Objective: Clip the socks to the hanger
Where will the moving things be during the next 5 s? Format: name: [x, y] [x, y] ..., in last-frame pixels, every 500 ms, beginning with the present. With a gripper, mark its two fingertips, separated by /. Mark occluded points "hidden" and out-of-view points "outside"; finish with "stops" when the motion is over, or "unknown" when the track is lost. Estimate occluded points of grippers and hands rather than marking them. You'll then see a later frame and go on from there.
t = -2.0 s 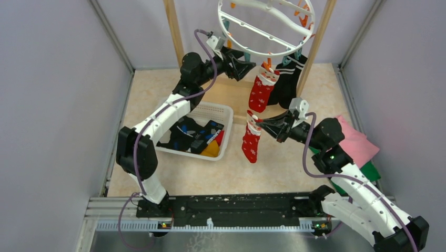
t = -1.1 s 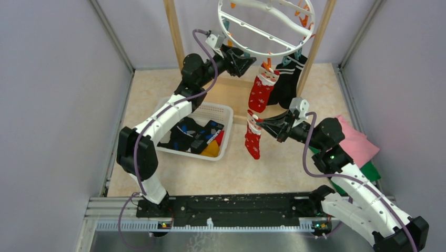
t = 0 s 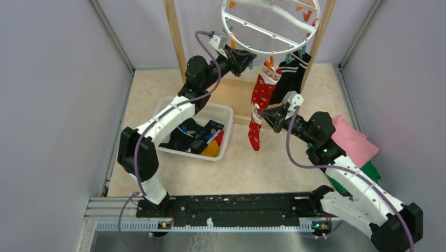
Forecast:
red Santa sock: [255, 129] [257, 109] [256, 100] [253, 99] [251, 100] [251, 100] [250, 100] [249, 98] [248, 97] [250, 97] [252, 96]
white round clip hanger: [271, 19] [269, 19] [268, 19] [259, 19] [258, 19] stops
black socks with white stripes: [290, 78] [293, 74] [293, 72] [289, 69] [287, 65] stops
robot's left gripper: [253, 52]/[255, 54] [255, 53]/[257, 54] [253, 56]/[255, 56] [252, 57]/[254, 57] [251, 57]/[254, 57] [251, 57]/[253, 57] [251, 58]/[253, 58] [251, 58]/[253, 58] [251, 58]/[254, 58] [251, 58]/[254, 58] [247, 60]/[256, 58]
robot's right gripper: [258, 110]/[259, 110] [261, 90]/[261, 90] [258, 85]/[259, 84] [255, 82]/[256, 81] [252, 82]/[252, 82] [252, 82]/[253, 82] [252, 81]/[252, 81] [252, 78]/[252, 77] [252, 75]/[253, 74] stops

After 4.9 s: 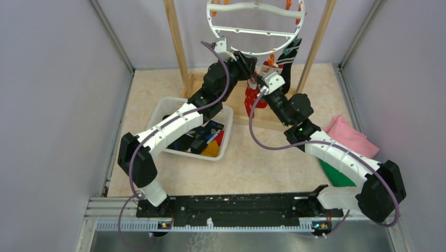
red Santa sock: [252, 96] [255, 94] [260, 90] [260, 88] [259, 88] [257, 87] [255, 85] [261, 82] [275, 78] [276, 81] [275, 83]
white round clip hanger: [256, 20] [251, 21] [248, 22] stops
red Santa sock: [265, 86] [267, 83] [270, 82] [271, 81] [271, 81] [269, 84] [268, 87] [273, 83] [283, 76] [278, 74] [279, 73]
black socks with white stripes: [286, 64] [284, 61] [284, 59] [283, 58] [283, 58] [283, 60] [284, 62] [281, 59] [277, 52] stops
robot's left gripper: [248, 59]/[255, 58] [242, 61]/[258, 59] [232, 62]/[252, 59] [233, 64]/[252, 66] [219, 77]/[239, 85] [211, 96]/[229, 105] [207, 98]/[226, 107] stops
robot's right gripper: [253, 74]/[254, 73] [255, 74]/[256, 74] [261, 73]/[263, 71] [269, 72]/[272, 70] [267, 81]/[281, 69] [258, 93]/[268, 80] [257, 73]/[259, 72] [281, 66]/[282, 65] [288, 59]/[289, 59] [288, 61]/[291, 59] [292, 71]/[302, 68]

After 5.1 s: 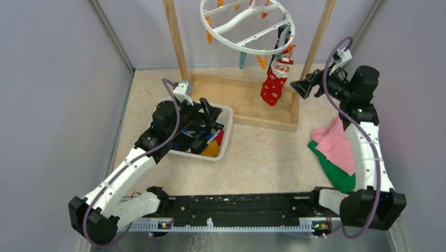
robot's left gripper: [203, 105]/[220, 109] [199, 125]/[216, 123] [191, 128]/[207, 125] [191, 133]/[196, 131] [194, 136]/[196, 135] [189, 129]/[195, 126] [188, 136]/[198, 130] [194, 131]/[194, 131] [201, 119]/[201, 119] [212, 110]/[212, 110] [209, 132]/[219, 137]
robot's right gripper: [291, 83]/[306, 75] [289, 118]/[305, 108] [286, 127]/[301, 119] [283, 129]/[297, 121] [282, 131]/[296, 123] [282, 132]/[295, 123] [282, 132]/[295, 124] [282, 132]/[295, 124] [278, 137]/[287, 116] [256, 148]/[256, 123] [254, 144]/[256, 120]

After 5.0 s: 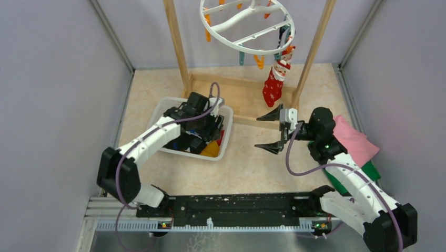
black sock with blue and grey patches: [191, 131] [191, 131] [192, 130] [192, 126] [198, 123] [202, 124] [205, 125] [208, 125] [212, 119] [216, 113] [221, 116]
robot's left gripper: [209, 132]/[220, 138] [205, 134]/[213, 138] [208, 136]/[208, 136] [205, 118]/[205, 118] [211, 109]/[211, 109] [214, 115]/[214, 115] [215, 120]/[215, 120] [205, 112]/[214, 119] [187, 98]/[203, 115] [189, 107]/[205, 124] [223, 87]/[230, 107]
robot's right gripper: [254, 144]/[256, 120] [254, 146]/[256, 122] [255, 146]/[257, 122] [255, 145]/[257, 121] [243, 148]/[242, 123] [223, 122]/[222, 98] [213, 123]/[210, 112] [214, 120]/[214, 120] [220, 95]/[220, 94] [223, 87]/[223, 86] [236, 94]/[236, 93]

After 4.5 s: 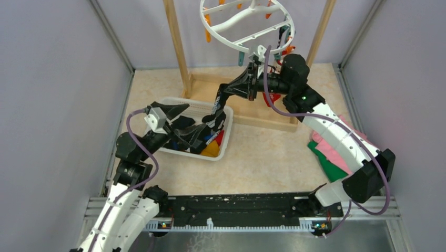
black sock with blue and grey patches: [216, 113] [221, 117] [223, 120] [224, 124] [228, 132] [229, 130] [235, 133] [237, 130] [240, 131] [243, 133] [248, 137]
robot's left gripper: [190, 105]/[206, 122] [227, 89]/[233, 108] [237, 100]/[237, 100] [233, 107]/[233, 107] [233, 110]/[233, 110] [234, 111]/[234, 111] [233, 99]/[234, 117] [228, 97]/[230, 119] [238, 100]/[238, 106] [255, 109]/[252, 116] [264, 109]/[261, 115]
robot's right gripper: [224, 88]/[224, 87] [237, 94]/[237, 93] [240, 96]/[240, 95] [251, 126]/[250, 100] [250, 120]/[249, 103] [246, 117]/[245, 107] [244, 113]/[244, 112] [247, 110]/[247, 110] [247, 119]/[246, 118] [244, 120]/[244, 119] [242, 126]/[242, 126]

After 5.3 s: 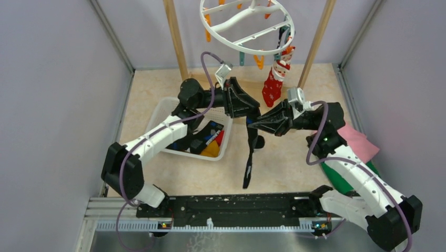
black sock with blue and grey patches: [252, 143] [250, 134] [250, 133] [251, 132] [251, 134] [250, 137] [248, 142] [247, 137] [249, 153] [246, 145] [247, 149]
robot's left gripper: [259, 104]/[259, 110] [240, 103]/[243, 110] [230, 102]/[234, 114] [248, 106]/[248, 126] [251, 104]/[252, 122] [252, 114]/[251, 118] [250, 116]/[250, 116] [251, 117]/[251, 117] [263, 119]/[259, 121] [257, 112]/[253, 117] [235, 92]/[235, 99]
robot's right gripper: [248, 123]/[248, 122] [253, 121]/[254, 120] [257, 121]/[257, 121] [257, 121]/[257, 120] [257, 121]/[257, 120] [256, 122]/[257, 122] [255, 133]/[256, 127] [253, 128]/[253, 127] [248, 137]/[248, 136] [250, 136]/[250, 135] [253, 135]/[253, 134]

